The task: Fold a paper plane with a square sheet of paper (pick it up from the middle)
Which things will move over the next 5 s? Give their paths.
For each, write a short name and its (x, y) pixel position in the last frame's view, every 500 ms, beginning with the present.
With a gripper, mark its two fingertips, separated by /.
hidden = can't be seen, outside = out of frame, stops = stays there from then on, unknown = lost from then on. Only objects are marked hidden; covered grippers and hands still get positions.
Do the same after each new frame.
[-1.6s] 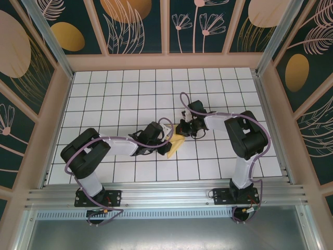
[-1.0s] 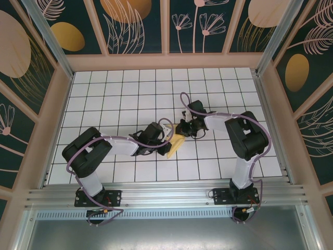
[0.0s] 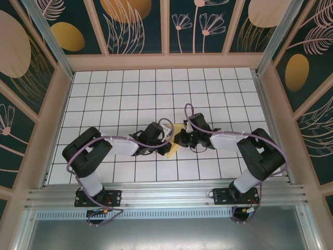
robot's right gripper: (174, 141)/(174, 141) (175, 146)/(176, 146) (179, 140)/(179, 140) (181, 142)/(182, 142) (185, 140)/(185, 140) (181, 140)/(181, 140) (178, 145)/(178, 146) (175, 147)/(175, 147) (174, 148)/(175, 148) (173, 151)/(173, 151) (172, 150)/(172, 150)

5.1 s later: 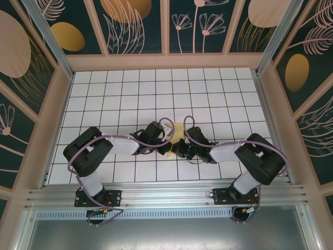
robot's right gripper: (171, 150)/(172, 150) (172, 152)/(172, 152) (171, 155)/(171, 155) (169, 156)/(170, 156) (169, 157)/(169, 157) (168, 156)/(168, 156) (179, 144)/(179, 144) (176, 147)/(177, 147) (177, 146)/(177, 146) (181, 144)/(181, 144) (184, 141)/(184, 141)

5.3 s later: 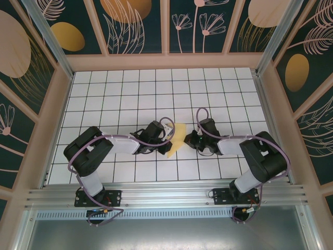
robot's left gripper: (170, 146)/(171, 146) (170, 146)/(171, 146) (165, 135)/(173, 139) (173, 140)/(174, 141) (170, 143)/(170, 143) (169, 143)/(170, 143) (169, 143)/(170, 143) (167, 143)/(168, 143) (167, 143)/(168, 143) (170, 136)/(171, 136) (174, 138)/(175, 138)
robot's right gripper: (185, 141)/(185, 141) (186, 139)/(186, 139) (188, 132)/(190, 133) (188, 137)/(191, 139) (184, 141)/(188, 143) (182, 139)/(186, 142) stops

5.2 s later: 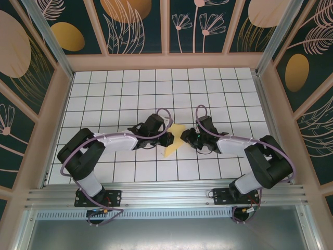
robot's left gripper: (173, 139)/(173, 139) (170, 141)/(170, 141) (169, 142)/(169, 142) (168, 142)/(169, 142) (166, 141)/(167, 141) (165, 141)/(166, 141) (165, 141)/(166, 141) (165, 141)/(166, 141) (165, 141)/(166, 141) (165, 141)/(166, 141) (161, 135)/(166, 136)
robot's right gripper: (182, 137)/(186, 140) (182, 137)/(186, 141) (182, 138)/(186, 141) (181, 138)/(185, 141) (180, 137)/(184, 141) (180, 137)/(185, 140) (181, 134)/(186, 139) (180, 135)/(186, 140) (179, 135)/(183, 139) (176, 139)/(179, 141) (177, 141)/(177, 141)

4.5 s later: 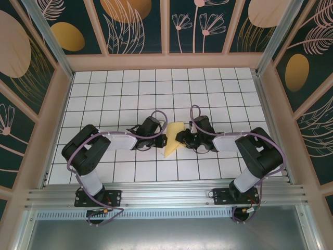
yellow folded paper: (174, 137) (174, 137) (174, 137) (175, 137) (175, 136) (175, 136) (176, 136) (176, 136) (172, 136) (168, 135) (167, 136)
robot's left gripper: (165, 141)/(166, 141) (161, 135)/(166, 136) (164, 145)/(170, 147) (167, 147)/(173, 150) (167, 146)/(173, 149) (167, 145)/(171, 147) (168, 145)/(170, 146) (167, 145)/(169, 146) (167, 147)/(167, 147) (165, 145)/(165, 145) (164, 146)/(164, 146)
robot's right gripper: (176, 139)/(179, 141) (177, 141)/(177, 141) (176, 140)/(177, 141) (176, 140)/(177, 141) (175, 139)/(176, 139) (175, 138)/(176, 139) (175, 138)/(176, 139) (175, 138)/(176, 139) (174, 137)/(177, 139) (177, 134)/(181, 136) (171, 136)/(172, 137)

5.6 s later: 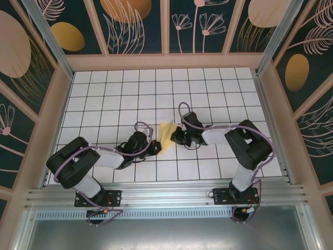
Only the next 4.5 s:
robot's right gripper: (172, 139)/(172, 140) (172, 139)/(172, 140) (171, 139)/(172, 140) (170, 139)/(171, 140) (163, 136)/(164, 136) (162, 137)/(162, 138) stops

